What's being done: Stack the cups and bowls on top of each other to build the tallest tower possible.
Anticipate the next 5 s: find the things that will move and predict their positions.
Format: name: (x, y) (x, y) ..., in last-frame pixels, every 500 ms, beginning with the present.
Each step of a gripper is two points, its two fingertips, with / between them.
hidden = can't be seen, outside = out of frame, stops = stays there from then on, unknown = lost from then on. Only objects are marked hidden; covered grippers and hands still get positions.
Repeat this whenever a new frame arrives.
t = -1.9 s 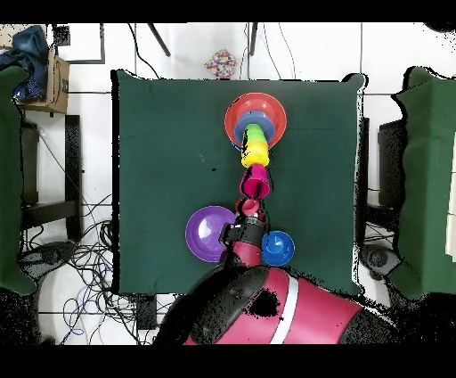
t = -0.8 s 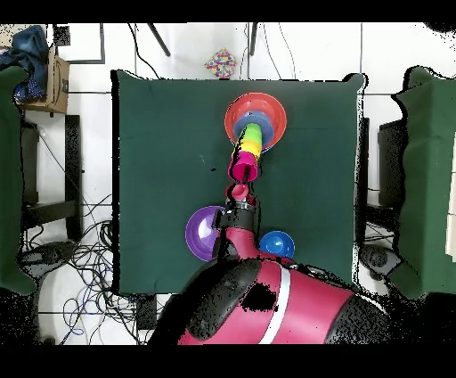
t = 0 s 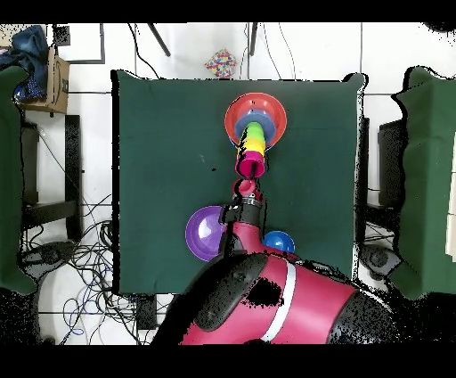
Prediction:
pink cup: (251, 165) (257, 162) (267, 162) (267, 159) (262, 154) (255, 150) hidden (268, 206) (290, 209) (315, 203) (334, 188)
yellow cup: (252, 150) (257, 149) (264, 149) (264, 147) (259, 143) (256, 142) (256, 149) stops
gripper: (256, 164)/(256, 164) (261, 162)/(261, 162) (262, 155)/(265, 162) (262, 153)/(266, 160) (263, 147)/(266, 155) (266, 145)/(270, 156) (259, 141)/(263, 153) (251, 132)/(255, 145) (251, 137)/(254, 151) (227, 153)/(231, 168) (203, 151)/(210, 166)

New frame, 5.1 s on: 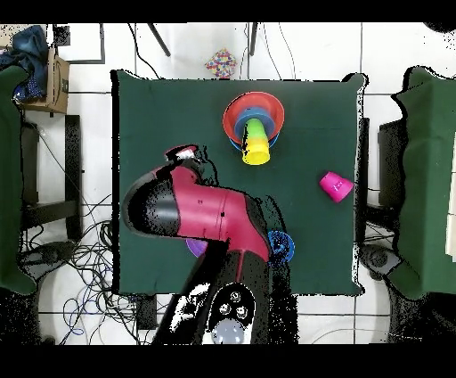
pink cup: (336, 187) (345, 169) (349, 153) (350, 145) (350, 140) stops
gripper: (201, 147)/(207, 162) (205, 127)/(211, 143) (204, 127)/(210, 142) (202, 135)/(208, 150) (195, 143)/(201, 157) (191, 155)/(197, 169) (193, 157)/(198, 171) (193, 158)/(199, 172) (192, 159)/(198, 173) (192, 160)/(198, 174) (195, 171)/(201, 185)

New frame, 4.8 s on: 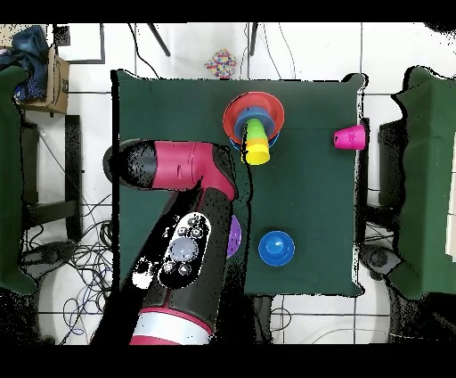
gripper: (194, 165)/(199, 179) (198, 177)/(203, 191) (203, 186)/(208, 200) (212, 179)/(217, 193) (221, 166)/(226, 179) (221, 167)/(226, 179) (223, 179)/(227, 192) (223, 182)/(226, 196) (221, 179)/(225, 193) (218, 178)/(222, 192) (206, 181)/(210, 194)

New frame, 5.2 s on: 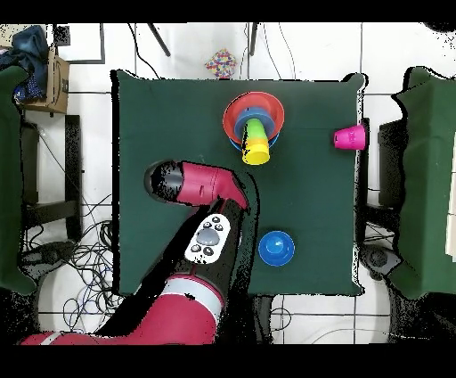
purple bowl: hidden hidden hidden (213, 234) (213, 234) (213, 234) (213, 236) (214, 241) (216, 246) (218, 244) (218, 233)
gripper: (203, 182)/(207, 195) (206, 183)/(210, 197) (209, 186)/(213, 199) (212, 192)/(215, 204) (216, 194)/(219, 207) (216, 199)/(220, 211) (218, 206)/(222, 218) (219, 213)/(222, 225) (219, 220)/(219, 220) (219, 219)/(219, 220) (218, 210)/(218, 210)

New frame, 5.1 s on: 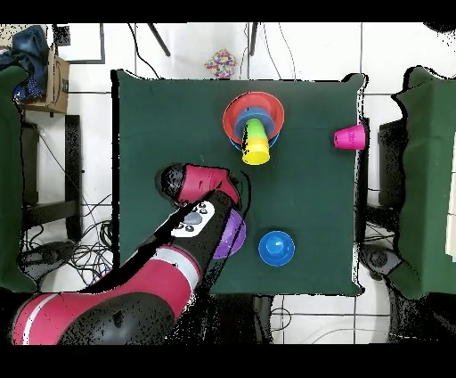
purple bowl: (218, 232) (219, 219) (219, 213) (221, 207) (220, 204) (219, 202) (217, 199) stops
gripper: (218, 207)/(218, 207) (217, 193)/(217, 193) (218, 187)/(218, 187) (219, 181)/(219, 181) (218, 167)/(221, 179) (216, 164)/(220, 176) (211, 149)/(213, 163) (208, 140)/(209, 155) (210, 142)/(210, 157) (215, 147)/(216, 162) (224, 151)/(225, 166)

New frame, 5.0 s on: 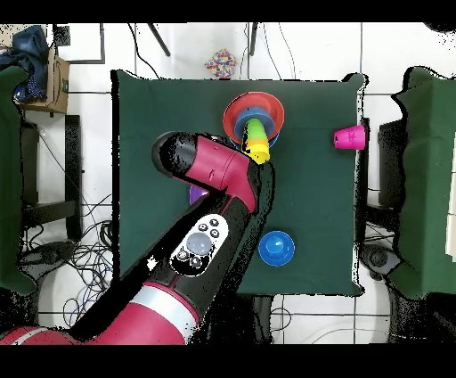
yellow cup: (256, 151) (256, 151) (256, 151) (258, 150) (265, 148) stops
gripper: (224, 151)/(225, 166) (228, 153)/(228, 167) (242, 151)/(242, 165) (251, 150)/(250, 164) (257, 154)/(257, 168) (253, 157)/(250, 171) (248, 157)/(243, 169) (246, 153)/(240, 166) (236, 151)/(231, 164) (231, 152)/(226, 164) (238, 153)/(233, 165)

